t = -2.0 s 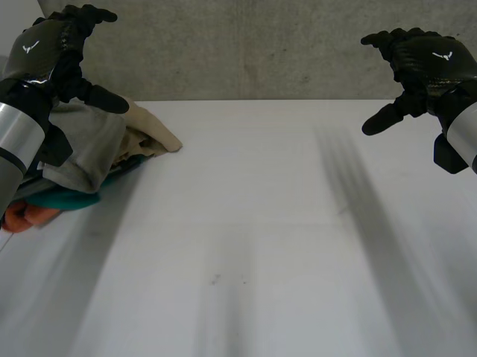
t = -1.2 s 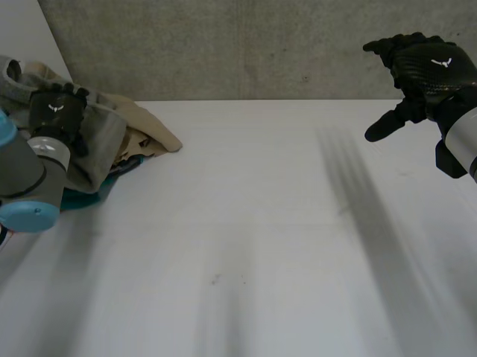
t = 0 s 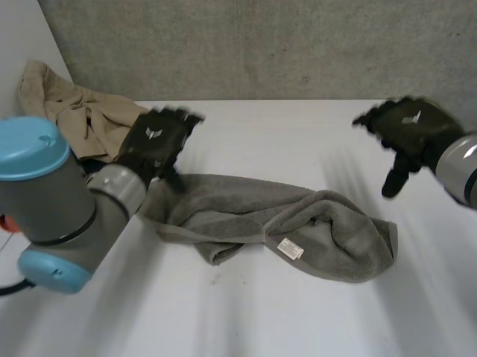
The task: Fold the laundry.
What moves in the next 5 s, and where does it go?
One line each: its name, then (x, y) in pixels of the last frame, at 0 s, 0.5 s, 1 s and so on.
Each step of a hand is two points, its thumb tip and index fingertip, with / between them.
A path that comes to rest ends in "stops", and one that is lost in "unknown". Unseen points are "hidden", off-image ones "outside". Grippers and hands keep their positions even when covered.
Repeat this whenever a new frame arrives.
gray towel: (272, 223) (272, 223) (272, 223) (258, 205) (241, 143) (246, 108) (256, 175) (257, 167) (267, 125) (277, 84) (284, 91)
left robot hand: (183, 190)/(203, 119) (216, 257)/(248, 199) (246, 237)/(263, 202) (172, 169)/(186, 129) (115, 78)/(125, 45) (117, 46)/(124, 27) (137, 97)/(141, 64) (134, 89)/(137, 57) outside outside outside
right robot hand: (387, 194)/(353, 123) (376, 245)/(346, 187) (373, 248)/(344, 189) (359, 213)/(339, 180) (367, 126)/(353, 106) (391, 124)/(369, 88) (387, 206)/(360, 156) (377, 237)/(358, 193) outside outside outside

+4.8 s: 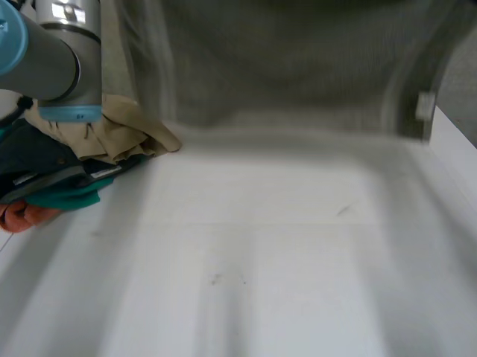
gray towel: (283, 60) (285, 138) (298, 196) (303, 197) (306, 192) (307, 192) (304, 197) (299, 200) (296, 203) (280, 206) (274, 207)
left robot hand: outside (155, 184)/(160, 164) (151, 199)/(162, 176) (162, 172)/(171, 149) (177, 164)/(189, 109) (171, 190)/(184, 125) (172, 185)/(185, 116) (177, 181)/(191, 109) (191, 184)/(207, 111) (200, 177)/(214, 102) (214, 188)/(229, 116)
right robot hand: outside (414, 201)/(397, 181) (448, 212)/(427, 190) (441, 186)/(425, 164) (429, 159)/(417, 109) (449, 225)/(429, 175) (365, 203)/(341, 161) (278, 208)/(244, 170) (314, 206)/(290, 173) (284, 222)/(255, 184) (284, 228)/(256, 180)

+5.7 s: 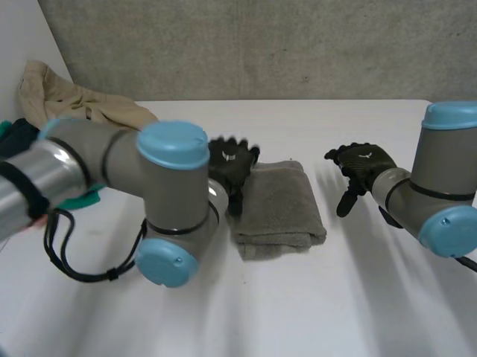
gray towel: (274, 208) (274, 208) (282, 187) (406, 149) (436, 150) stops
khaki shorts: (93, 119) (93, 119) (93, 119) (93, 119) (93, 119) (93, 119) (94, 118) (162, 133) (226, 176) (238, 198) (235, 196)
left robot hand: (236, 213)/(256, 150) (269, 194)/(309, 118) (268, 196)/(306, 120) (271, 200)/(311, 124) (273, 196)/(313, 117) (135, 128)/(150, 59) (97, 135)/(104, 97) (178, 117)/(185, 90) (233, 146)/(248, 95) (185, 206)/(202, 159) (148, 198)/(159, 167)
right robot hand: (341, 214)/(326, 156) (303, 251)/(296, 191) (312, 186)/(310, 155) (430, 150)/(440, 125) (472, 159)/(472, 131) (405, 166)/(384, 105) (381, 203)/(351, 136) (392, 209)/(367, 140) (396, 207)/(376, 136) (378, 221)/(353, 148) (369, 230)/(340, 158)

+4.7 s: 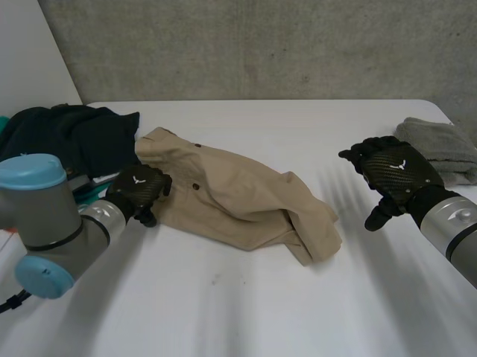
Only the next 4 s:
khaki shorts: (238, 198) (233, 195) (197, 188) (261, 226) (263, 222) (269, 205) (266, 188) (262, 171) (259, 158)
left robot hand: (152, 224)/(168, 189) (145, 181)/(153, 152) (230, 90)/(251, 47) (273, 243)/(312, 172) (180, 303)/(203, 244) (182, 249)/(197, 218) (180, 228)/(192, 200) (178, 207)/(187, 182) (176, 190)/(183, 168)
right robot hand: (368, 227)/(340, 154) (370, 232)/(341, 161) (386, 208)/(363, 133) (380, 223)/(350, 159) (371, 260)/(331, 221) (369, 224)/(346, 199) (356, 208)/(335, 183) (343, 192)/(324, 166) (332, 180)/(315, 153)

